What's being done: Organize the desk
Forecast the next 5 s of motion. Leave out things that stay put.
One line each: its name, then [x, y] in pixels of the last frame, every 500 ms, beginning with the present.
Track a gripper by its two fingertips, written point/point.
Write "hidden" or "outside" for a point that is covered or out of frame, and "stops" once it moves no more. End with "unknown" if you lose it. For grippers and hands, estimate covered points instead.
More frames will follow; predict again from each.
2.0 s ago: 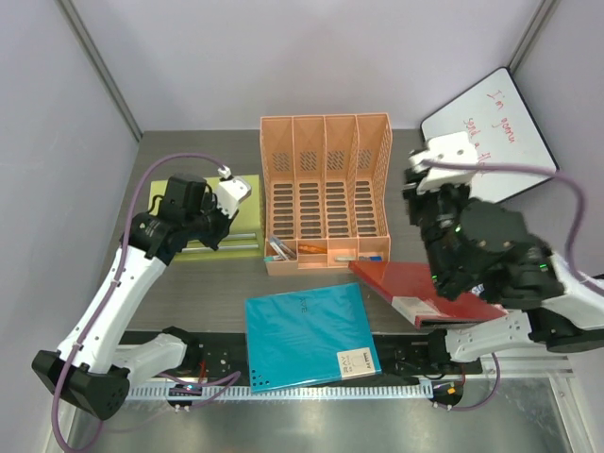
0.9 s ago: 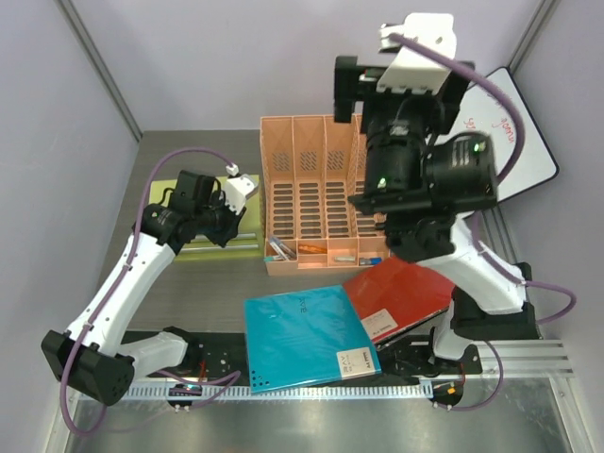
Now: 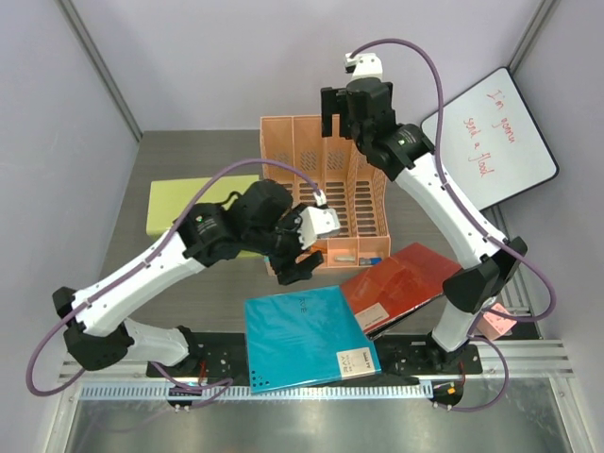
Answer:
red folder: [404, 290] [404, 290] [404, 290] [404, 290] [405, 291] [406, 287] [408, 257] [364, 180] [327, 121] [313, 138] [296, 146]
robot's left gripper: [304, 247]/[312, 277] [339, 275]/[341, 316] [365, 308]/[361, 353] [384, 299]/[387, 342] [396, 307]/[399, 351] [389, 301]/[392, 328] [372, 269]/[373, 271] [309, 153]/[311, 155] [296, 142]/[298, 142] [299, 159]/[301, 159] [268, 159]/[270, 159]
robot's right gripper: [329, 118]/[368, 114] [331, 114]/[369, 112] [329, 114]/[368, 112] [329, 118]/[367, 116] [331, 119]/[369, 117] [330, 119]/[367, 117] [348, 105]/[389, 103] [474, 62]/[529, 80] [435, 122]/[483, 133] [427, 131]/[473, 141] [422, 136]/[467, 145]

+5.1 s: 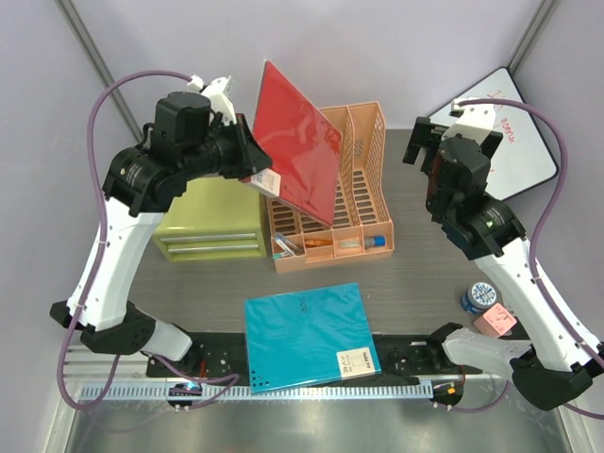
red folder: [297, 146] [310, 138] [322, 130] [313, 157] [304, 184] [303, 187] [303, 187] [303, 187] [303, 187] [303, 187] [314, 178]
robot's left gripper: [269, 159]/[271, 159] [287, 147]/[290, 146] [298, 139]/[301, 139] [292, 131]/[320, 127] [294, 130]/[323, 126] [227, 112]/[260, 111] [179, 142]/[208, 134] [168, 144]/[195, 135] stops
robot's right gripper: [422, 136]/[467, 145] [416, 142]/[460, 150] [411, 152]/[454, 159] [408, 157]/[450, 163] [387, 165]/[428, 168] [303, 197]/[341, 186] [250, 194]/[291, 185] [252, 203]/[290, 198] [256, 243]/[280, 230] [269, 242]/[289, 232] [280, 235]/[286, 233]

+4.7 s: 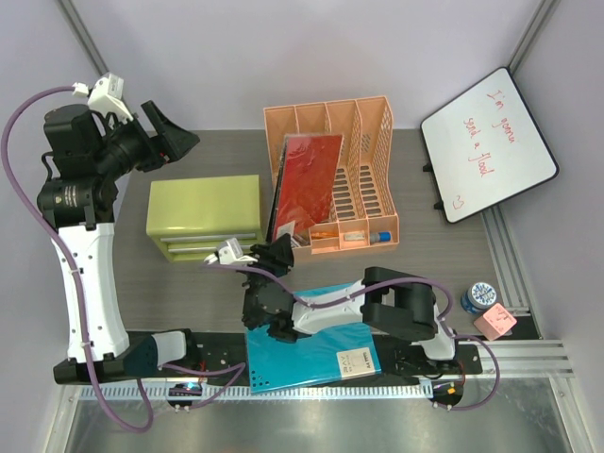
red folder: [307, 186] [318, 173] [337, 218] [361, 303] [366, 323] stops
robot's left gripper: [171, 145]/[197, 135] [171, 144]/[197, 135] [171, 146]/[197, 138] [171, 147]/[197, 139] [209, 185]/[232, 188] [198, 179]/[224, 185] [244, 240]/[261, 263] [272, 260]/[286, 283] [290, 274]/[301, 297] [299, 279]/[311, 302] [302, 285]/[313, 308]
robot's right gripper: [276, 236]/[287, 231] [286, 235]/[287, 234] [331, 203]/[332, 203] [361, 193]/[371, 190] [293, 218]/[320, 207] [467, 10]/[518, 28] [382, 236]/[412, 241] [371, 251]/[399, 261] [376, 270]/[405, 283] [385, 293]/[417, 307] [378, 297]/[410, 310]

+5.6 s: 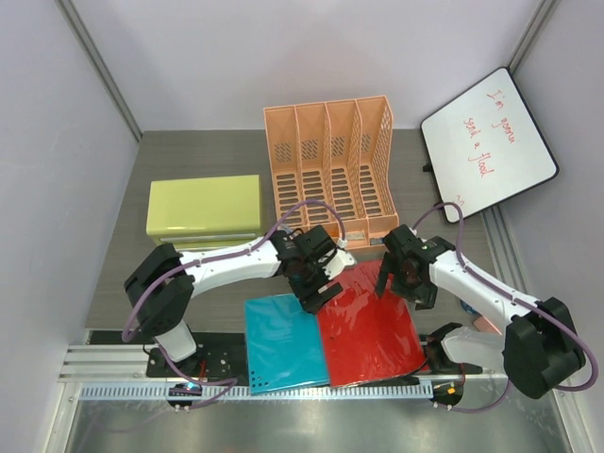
red folder: [366, 323] [364, 323] [363, 323] [351, 328] [337, 335] [334, 336] [334, 336] [335, 338] [336, 342] [329, 338] [328, 331]
robot's left gripper: [305, 291]/[317, 312] [307, 295]/[320, 314] [307, 295]/[320, 314] [298, 278]/[313, 296] [291, 272]/[304, 292] [252, 284]/[260, 304] [262, 298]/[267, 320] [267, 298]/[272, 320] [267, 295]/[272, 318] [269, 294]/[273, 316] [269, 288]/[273, 312]
robot's right gripper: [382, 297]/[415, 308] [381, 298]/[414, 308] [372, 300]/[404, 311] [352, 296]/[381, 310] [349, 284]/[378, 295] [354, 305]/[384, 316] [353, 306]/[383, 318] [355, 308]/[385, 321] [351, 321]/[376, 340] [356, 331]/[361, 336] [354, 315]/[358, 319]

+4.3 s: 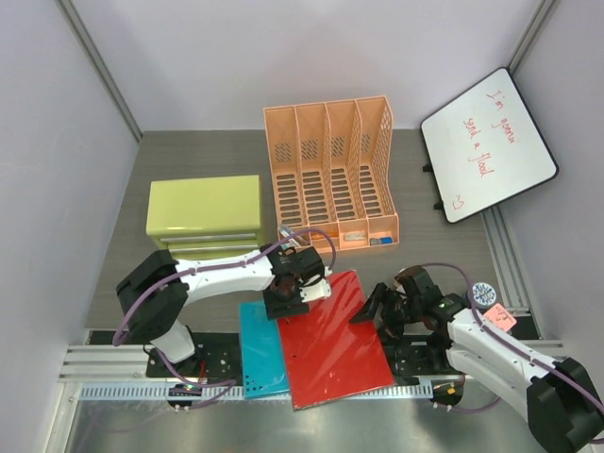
red folder: [329, 340] [328, 333] [327, 329] [327, 327] [327, 320] [341, 269] [357, 216] [348, 211] [339, 209] [319, 197] [295, 181]
robot's left gripper: [270, 294]/[274, 317] [264, 290]/[268, 313] [289, 283]/[294, 306] [292, 281]/[297, 305] [291, 272]/[297, 296] [238, 173]/[263, 197] [254, 181]/[280, 200] [285, 166]/[280, 158] [286, 161]/[276, 163] [294, 166]/[291, 166] [277, 144]/[279, 145]
robot's right gripper: [350, 323]/[366, 340] [353, 317]/[355, 320] [357, 316]/[363, 320] [357, 311]/[365, 316] [356, 305]/[356, 305] [379, 274]/[379, 274] [397, 228]/[398, 228] [393, 221]/[393, 221] [389, 221]/[389, 220] [375, 217]/[376, 217] [383, 195]/[414, 197]

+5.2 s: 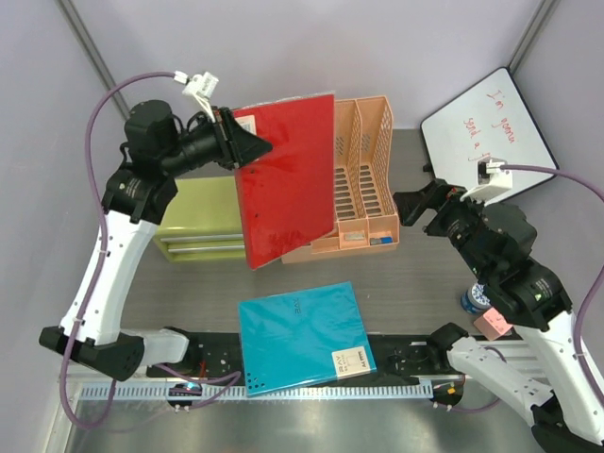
red folder: [287, 176] [308, 142] [298, 127] [282, 110] [286, 119] [288, 124] [304, 134] [373, 211] [431, 273] [439, 270] [440, 268]
round blue jar: [478, 297] [478, 297] hidden hidden hidden [478, 297] hidden hidden [488, 299] [494, 299] [495, 298]
robot's left gripper: [268, 143]/[273, 144] [305, 116]/[314, 119] [298, 94]/[307, 97] [274, 72]/[284, 73] [279, 84]/[289, 84] [280, 93]/[290, 93] [281, 95]/[290, 95] [195, 59]/[245, 65] [257, 148]/[283, 161] [301, 215]/[319, 232] [332, 232]/[349, 244]
robot's right gripper: [395, 192]/[429, 197] [316, 180]/[357, 168] [258, 182]/[304, 164] [261, 200]/[301, 188] [273, 174]/[311, 168] [264, 147]/[302, 142] [270, 145]/[296, 141] [389, 132]/[389, 132] [386, 118]/[400, 121] [415, 175]/[452, 188] [445, 198]/[481, 217]

